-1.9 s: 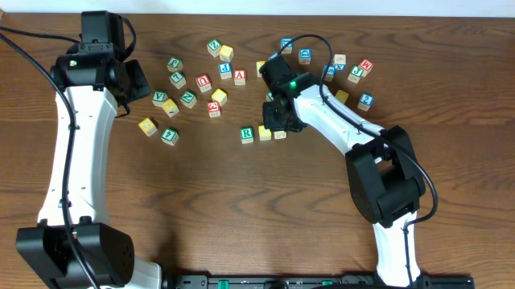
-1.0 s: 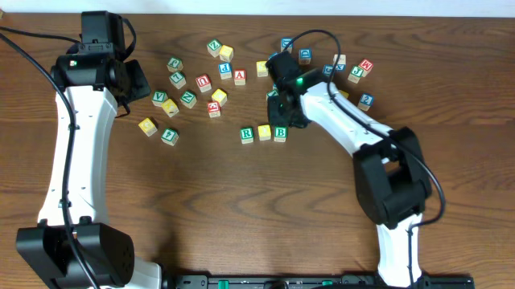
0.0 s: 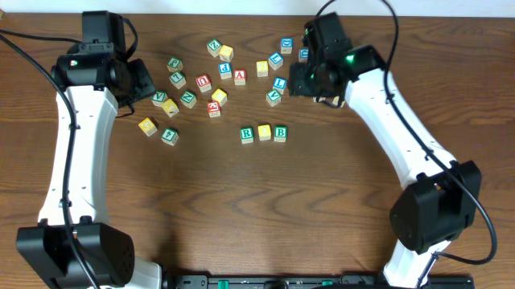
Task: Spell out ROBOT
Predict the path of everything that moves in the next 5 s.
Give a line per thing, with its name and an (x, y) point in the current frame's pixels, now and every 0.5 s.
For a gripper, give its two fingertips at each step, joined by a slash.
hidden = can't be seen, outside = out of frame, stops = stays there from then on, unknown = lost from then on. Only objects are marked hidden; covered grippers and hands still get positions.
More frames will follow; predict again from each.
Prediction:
yellow O block: (340, 98) (340, 98) (340, 98) (340, 98) (340, 98) (340, 98) (340, 98) (340, 98) (342, 100) (336, 107) (313, 116)
robot's left gripper: (125, 93)/(145, 85) (137, 88)/(157, 81) (169, 88)/(188, 84) (170, 88)/(189, 84) (170, 89)/(189, 85) (170, 90)/(189, 86) (170, 90)/(189, 86) (170, 90)/(189, 86) (170, 90)/(189, 87) (168, 91)/(187, 87) (148, 88)/(168, 82)
robot's right gripper: (290, 81)/(312, 82) (308, 52)/(332, 55) (310, 56)/(335, 58) (310, 59)/(336, 61) (311, 60)/(337, 63) (337, 64)/(361, 72) (341, 83)/(360, 91) (339, 92)/(352, 98) (340, 96)/(348, 100) (336, 102)/(344, 104) (304, 115)/(313, 116)

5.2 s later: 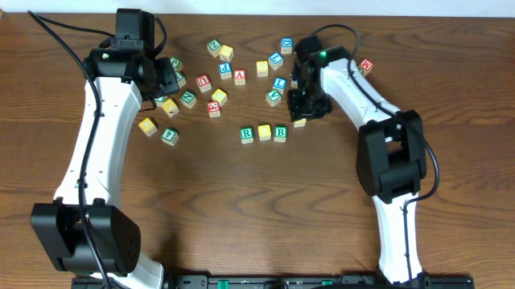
robot's right gripper: (294, 119)/(303, 118) (290, 127)/(300, 126) (292, 129)/(302, 128) (291, 127)/(305, 126) (285, 90)/(301, 89) (270, 77)/(289, 77) (268, 77)/(288, 76) (275, 70)/(297, 71) (286, 54)/(307, 58) (287, 64)/(306, 69) (290, 70)/(307, 74)

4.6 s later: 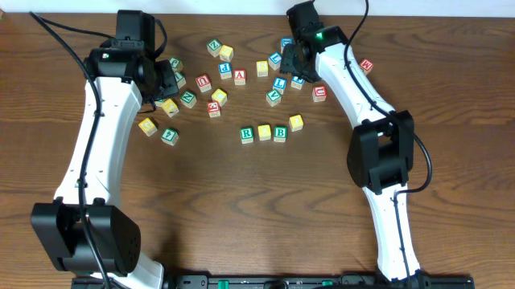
blue T block: (298, 80) (297, 81) (299, 81) (307, 83) (316, 85) (321, 109) (317, 122) (315, 121) stops
robot's right gripper: (287, 65)/(306, 70) (290, 71)/(306, 75) (293, 77)/(303, 80) (296, 79)/(304, 81) (311, 65)/(320, 66) (317, 106)/(325, 106) (312, 122)/(320, 121) (309, 118)/(318, 117) (308, 116)/(318, 115) stops

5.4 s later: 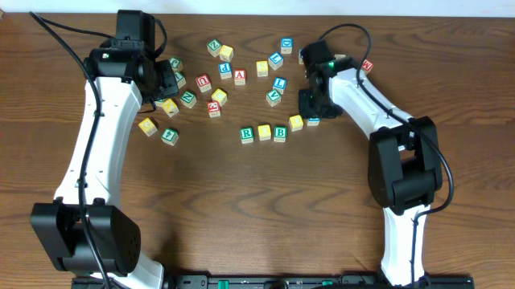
robot's right gripper: (307, 112)/(321, 112) (297, 99)/(309, 99) (275, 114)/(281, 114) (275, 121)/(279, 121) (278, 125)/(282, 125) (283, 127)/(287, 127) (285, 122)/(290, 122) (286, 120)/(291, 120) (290, 114)/(294, 114) (313, 102)/(317, 102) (313, 102)/(317, 103)

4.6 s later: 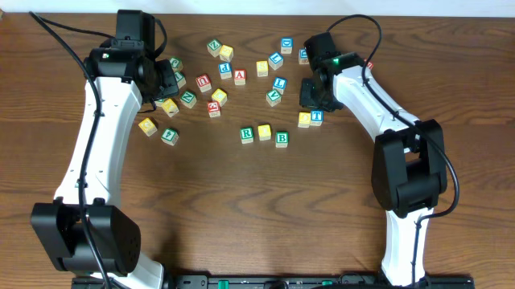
robot's left gripper: (148, 91)/(168, 85) (148, 91)/(168, 85) (148, 91)/(168, 85) (148, 91)/(168, 86) (148, 92)/(168, 86) (148, 92)/(168, 86) (148, 92)/(168, 86) (148, 92)/(168, 86) (148, 92)/(168, 86) (148, 92)/(168, 86) (137, 92)/(157, 86)
robot's right gripper: (313, 102)/(317, 102) (313, 103)/(317, 103) (312, 104)/(316, 105) (310, 107)/(315, 108) (312, 111)/(316, 111) (312, 113)/(315, 114) (311, 117)/(315, 117) (310, 120)/(314, 120) (309, 119)/(313, 119) (315, 108)/(319, 108) (278, 129)/(278, 129)

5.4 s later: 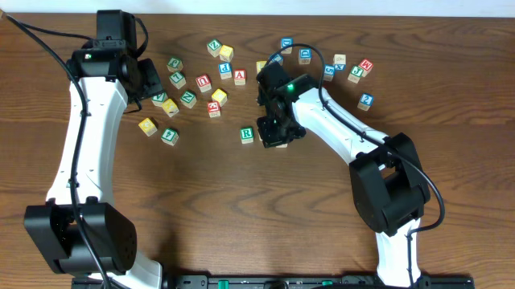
robot's left gripper: (131, 92)/(151, 85) (131, 92)/(151, 85) (131, 92)/(151, 85) (131, 93)/(151, 86) (131, 93)/(151, 86) (131, 93)/(151, 86) (131, 93)/(151, 86) (131, 93)/(151, 86) (131, 93)/(151, 86) (131, 93)/(151, 86) (120, 92)/(140, 84)
robot's right gripper: (272, 142)/(272, 142) (279, 141)/(279, 141) (280, 132)/(280, 132) (285, 139)/(285, 139) (287, 148)/(287, 148) (285, 143)/(285, 143) (290, 142)/(290, 142) (290, 137)/(291, 137) (289, 134)/(290, 134) (289, 136)/(289, 136) (257, 139)/(259, 138)

